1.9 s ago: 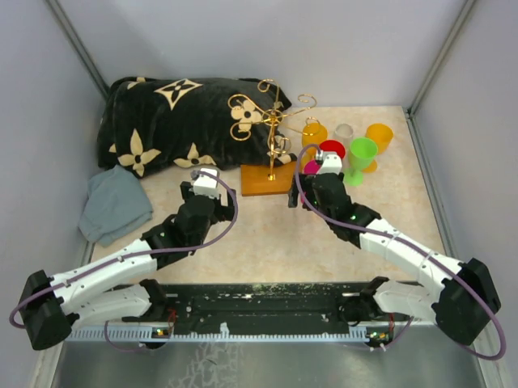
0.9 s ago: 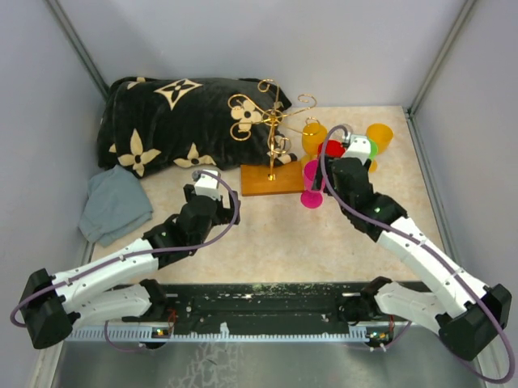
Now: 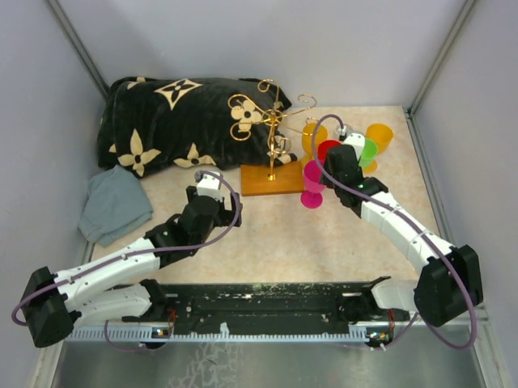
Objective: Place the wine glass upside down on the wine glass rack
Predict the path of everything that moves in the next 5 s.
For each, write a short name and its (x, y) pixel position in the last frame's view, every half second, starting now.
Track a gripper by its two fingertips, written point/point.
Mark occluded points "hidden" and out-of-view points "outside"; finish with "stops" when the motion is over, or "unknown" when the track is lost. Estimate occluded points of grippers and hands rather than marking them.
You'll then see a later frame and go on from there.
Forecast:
pink wine glass: (313, 181) (314, 182) (315, 187) (297, 208) (284, 200) (279, 177) (265, 138) (280, 116) (304, 104) (315, 102) (301, 117)
robot's left gripper: (213, 200)/(241, 204) (213, 200)/(241, 204) (214, 201)/(241, 204) (205, 200)/(233, 202) (188, 198)/(215, 197) (200, 191)/(223, 194) (203, 183)/(221, 190) (208, 164)/(226, 177) (221, 139)/(244, 153) (199, 114)/(216, 124) (212, 131)/(206, 146)
robot's right gripper: (326, 173)/(339, 175) (328, 174)/(333, 175) (332, 179)/(333, 179) (313, 195)/(314, 195) (301, 190)/(301, 190) (307, 158)/(307, 158) (276, 119)/(276, 118) (297, 96)/(297, 95) (330, 83)/(330, 82) (339, 82)/(339, 82) (318, 98)/(318, 98)

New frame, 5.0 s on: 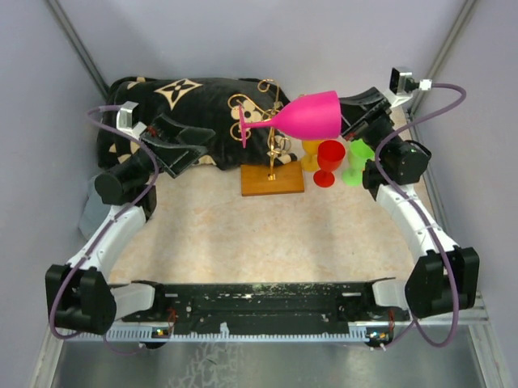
pink wine glass: (300, 118) (275, 127) (252, 125) (242, 127) (235, 129) (229, 133) (219, 134) (213, 125) (202, 86) (217, 78) (226, 71)
robot's left gripper: (212, 131)/(205, 147) (213, 146)/(195, 155) (206, 149)/(187, 156) (194, 149)/(176, 156) (188, 149)/(176, 153) (179, 155)/(179, 155) (172, 157)/(172, 157) (169, 155)/(169, 155) (183, 109)/(183, 109) (209, 83)/(209, 83) (219, 73)/(219, 73)
robot's right gripper: (317, 99)/(316, 99) (286, 108)/(285, 108) (261, 106)/(261, 105) (248, 108)/(247, 108) (242, 111)/(242, 110) (237, 114)/(237, 113) (249, 115)/(246, 112) (282, 116)/(281, 112) (297, 139)/(299, 133) (299, 152)/(302, 146) (305, 156)/(308, 150)

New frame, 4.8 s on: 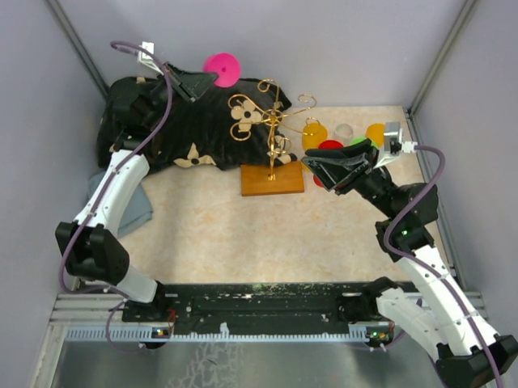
pink wine glass: (222, 70) (234, 72) (245, 83) (253, 98) (262, 97) (272, 96) (272, 92) (271, 91) (270, 89) (269, 86) (263, 90)
robot's left gripper: (215, 74)/(215, 74) (225, 71)/(225, 71) (235, 78)/(235, 78) (244, 91)/(244, 91) (258, 89)/(258, 89) (263, 90)/(263, 90) (265, 83)/(265, 83) (263, 81)/(263, 81) (261, 80)/(261, 80) (264, 75)/(264, 75) (257, 77)/(257, 77)
robot's right gripper: (304, 155)/(308, 149) (304, 157)/(308, 152) (302, 155)/(306, 150) (302, 155)/(306, 150) (302, 158)/(305, 153) (303, 160)/(307, 155) (303, 160)/(306, 155) stops

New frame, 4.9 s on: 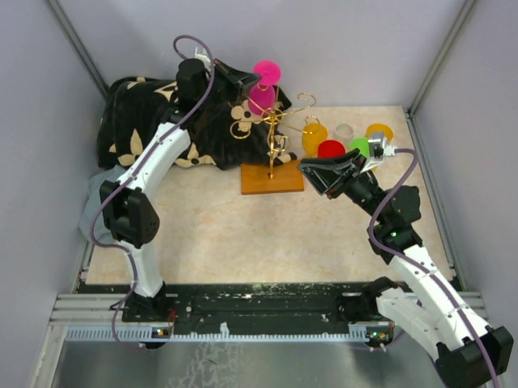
pink wine glass: (264, 88) (260, 99) (262, 104) (267, 103) (265, 107) stops
robot's left gripper: (258, 76)/(258, 76) (254, 81)/(254, 81) (253, 86)/(253, 83) (246, 94)/(248, 89) (227, 109)/(230, 105) (210, 125)/(214, 123) (211, 135)/(217, 133) (213, 139)/(218, 137) stops
robot's right gripper: (300, 162)/(303, 158) (300, 162)/(303, 158) (300, 162)/(303, 158) (304, 160)/(308, 156) (322, 136)/(329, 136) (322, 142)/(329, 143) (318, 150)/(325, 150) (316, 153)/(323, 153) stops

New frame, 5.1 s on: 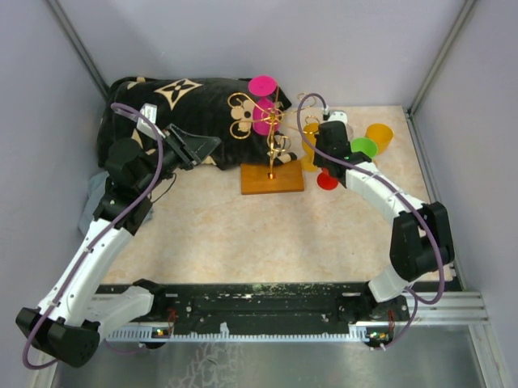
red wine glass: (330, 163) (332, 169) (346, 161) (376, 139) (362, 114) (320, 111) (294, 124) (276, 131) (262, 137) (251, 140) (245, 142)
robot's left gripper: (214, 141)/(219, 139) (213, 141)/(218, 139) (208, 148)/(213, 146) (206, 150)/(211, 148) (210, 151)/(214, 149) (215, 154)/(218, 153) (217, 157)/(216, 159) (219, 155)/(210, 157) (217, 155)/(206, 156) (210, 158)/(205, 159) (202, 161)/(202, 161)
robot's right gripper: (319, 156)/(321, 156) (323, 159)/(324, 159) (331, 156)/(332, 156) (378, 135)/(379, 135) (364, 118)/(365, 118) (332, 120)/(333, 119) (304, 131)/(304, 130) (303, 131)/(303, 130) (294, 131)/(293, 131) (278, 133)/(277, 133) (276, 133)/(275, 133)

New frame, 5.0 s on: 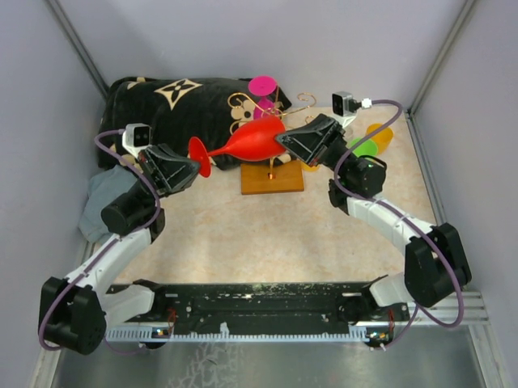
red wine glass: (244, 142) (232, 145) (223, 134) (201, 115) (183, 106) (195, 114) (216, 114) (230, 115) (240, 117) (243, 110) (243, 104)
robot's left gripper: (201, 161)/(201, 161) (191, 166)/(191, 166) (182, 173)/(182, 173) (183, 139)/(183, 139) (180, 112)/(180, 112) (198, 113)/(198, 113) (217, 110)/(217, 110) (228, 110)/(228, 110) (236, 111)/(236, 111) (239, 104)/(239, 104) (237, 96)/(237, 96)
robot's right gripper: (276, 134)/(275, 133) (276, 137)/(272, 133) (299, 133)/(295, 127) (314, 144)/(316, 135) (307, 149)/(310, 142) (309, 153)/(313, 145) (309, 154)/(312, 147) stops

